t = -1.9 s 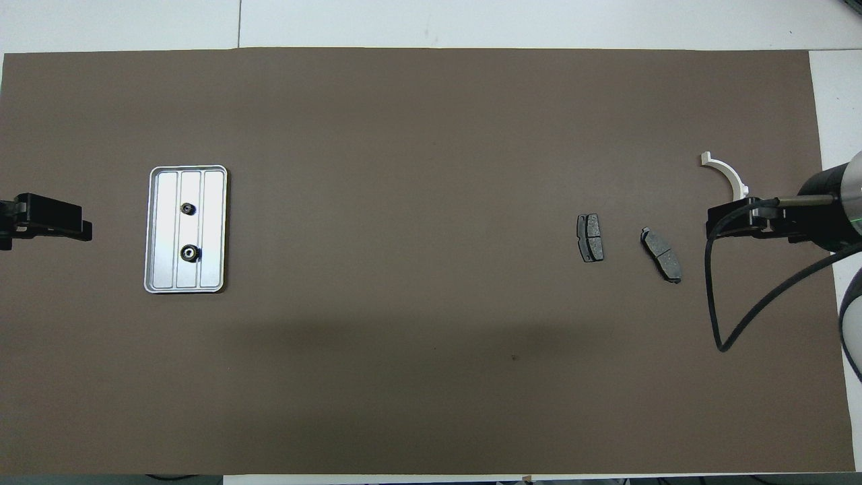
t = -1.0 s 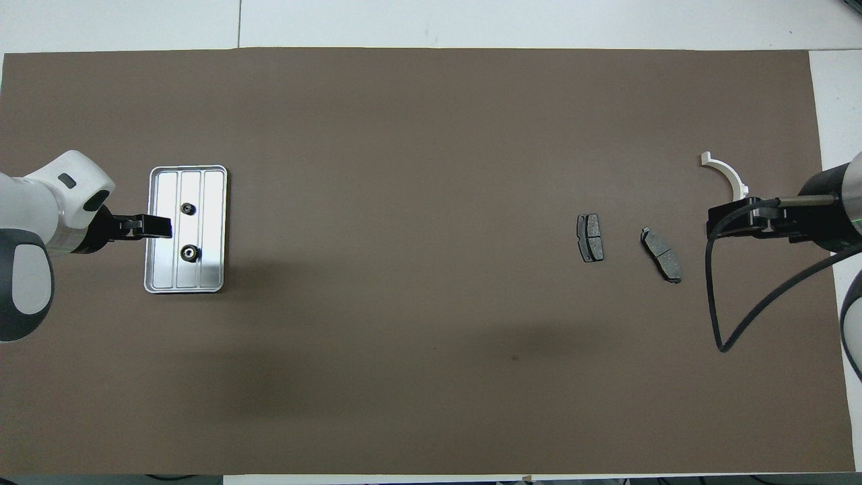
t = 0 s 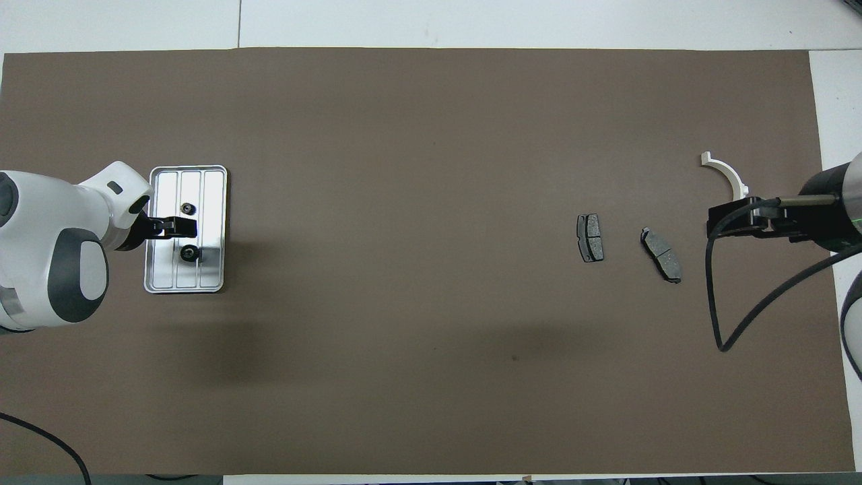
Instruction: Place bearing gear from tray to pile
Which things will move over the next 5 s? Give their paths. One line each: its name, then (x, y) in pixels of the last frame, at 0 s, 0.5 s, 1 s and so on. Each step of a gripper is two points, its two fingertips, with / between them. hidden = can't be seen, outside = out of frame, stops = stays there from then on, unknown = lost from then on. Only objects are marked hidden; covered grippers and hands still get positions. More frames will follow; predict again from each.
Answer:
large black bearing gear: (190, 252) (190, 252) (190, 252) (190, 252) (190, 252) (190, 252) (190, 252) (174, 234) (297, 210) (409, 225) hidden
robot's left gripper: (188, 230)/(140, 233) (190, 249)/(143, 253) (193, 249)/(146, 252) (195, 247)/(148, 249) (199, 248)/(152, 251) (201, 251)/(156, 254) (194, 251)/(174, 252) (184, 239)/(166, 240) (260, 200)/(239, 205) (418, 236)/(400, 241) (408, 230)/(392, 235)
robot's right gripper: (790, 232)/(713, 229) (791, 233)/(714, 230) (782, 223)/(707, 220) (726, 210)/(662, 205) (676, 196)/(620, 193) (660, 199)/(606, 196) (660, 199)/(606, 196) (662, 199)/(608, 195) (662, 199)/(609, 195) (667, 198)/(613, 194) (691, 197)/(637, 191)

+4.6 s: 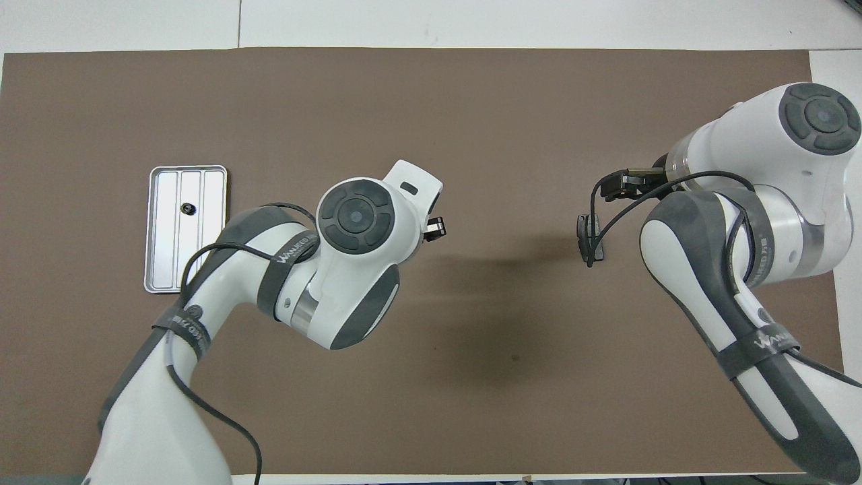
large black bearing gear: (434, 233) hidden hidden hidden (400, 234) (400, 234) (400, 234) (400, 234) hidden hidden hidden
robot's left gripper: (414, 233)/(396, 238) (408, 231)/(391, 237) (408, 231)/(392, 236) (408, 220)/(372, 234) (244, 186)/(189, 195) (176, 180)/(123, 183) (202, 194)/(153, 196) (196, 207)/(152, 210) (206, 217)/(164, 219) stops
robot's right gripper: (678, 197)/(624, 192) (691, 197)/(637, 191) (690, 197)/(636, 191) (689, 197)/(636, 191) (674, 198)/(621, 192) (592, 208)/(539, 195) (509, 218)/(460, 200) (454, 232)/(409, 215) (433, 236)/(391, 218) (424, 240)/(384, 224) (422, 242)/(384, 226)

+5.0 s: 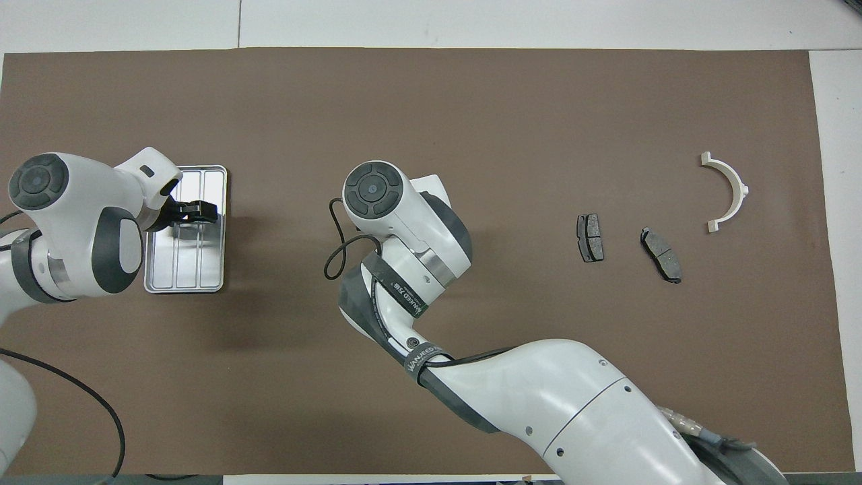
small black bearing gear: hidden (187, 207) (187, 206) (183, 187) (268, 169) hidden hidden hidden (411, 236) stops
robot's left gripper: (209, 213)/(167, 216) (207, 209)/(170, 212) (191, 206)/(179, 207) (187, 190)/(174, 191) (265, 178)/(251, 181) (417, 226)/(404, 231) (417, 231)/(406, 235) (418, 229)/(397, 237) (367, 174)/(319, 197) outside outside
robot's right gripper: (422, 243)/(384, 227) (415, 242)/(387, 230) (406, 239)/(391, 232) (433, 231)/(417, 224) (570, 167)/(549, 166) (658, 142)/(639, 146) (652, 153)/(635, 156) (650, 156)/(634, 159) (653, 155)/(630, 160) (653, 149)/(607, 160) (551, 190)/(499, 182)

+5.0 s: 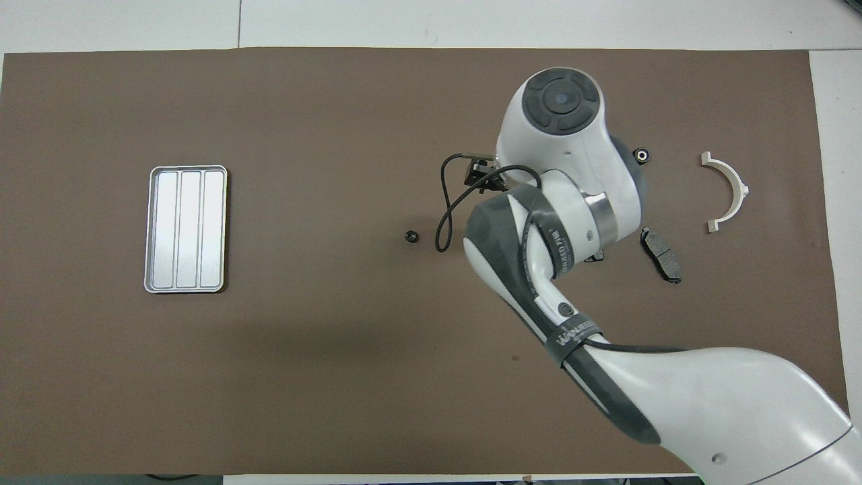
robot's left gripper: outside (22, 241)/outside (30, 250)/outside (42, 253)/outside (58, 255)/outside (64, 235)/outside (78, 231)/outside (104, 239)/(26, 236) (107, 240)/(30, 237) (109, 241)/(33, 239) (111, 232)/(35, 230)
robot's right gripper: (539, 197)/(487, 187) (447, 256)/(401, 237) (431, 264)/(389, 246) (439, 254)/(399, 236) (437, 250)/(404, 234) (423, 242)/(405, 234) (420, 240)/(408, 235) (449, 224)/(437, 219) (551, 167)/(537, 166) (599, 158)/(586, 159) (600, 163)/(588, 164)

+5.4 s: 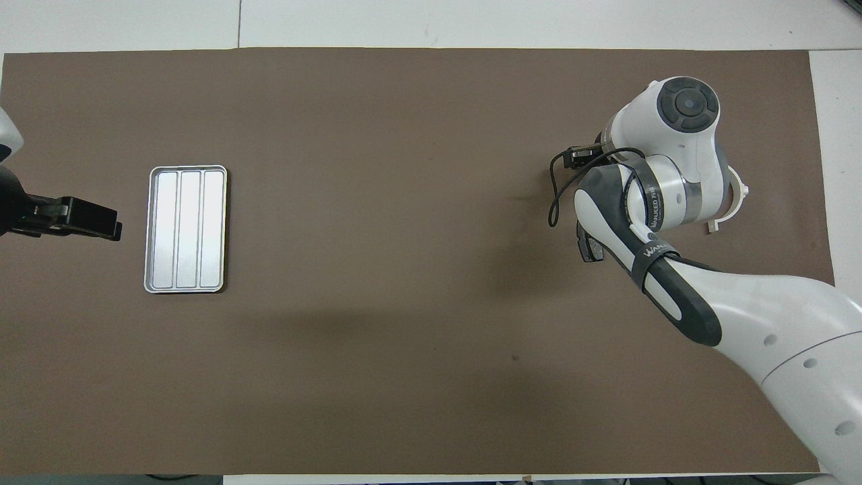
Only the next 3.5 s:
robot's right gripper: (611, 160)/(576, 163) (647, 154)/(595, 159) (674, 158)/(618, 160) (754, 225)/(681, 226) (784, 269)/(704, 272) (779, 255)/(700, 258) (782, 254)/(702, 256) (782, 246)/(702, 248)

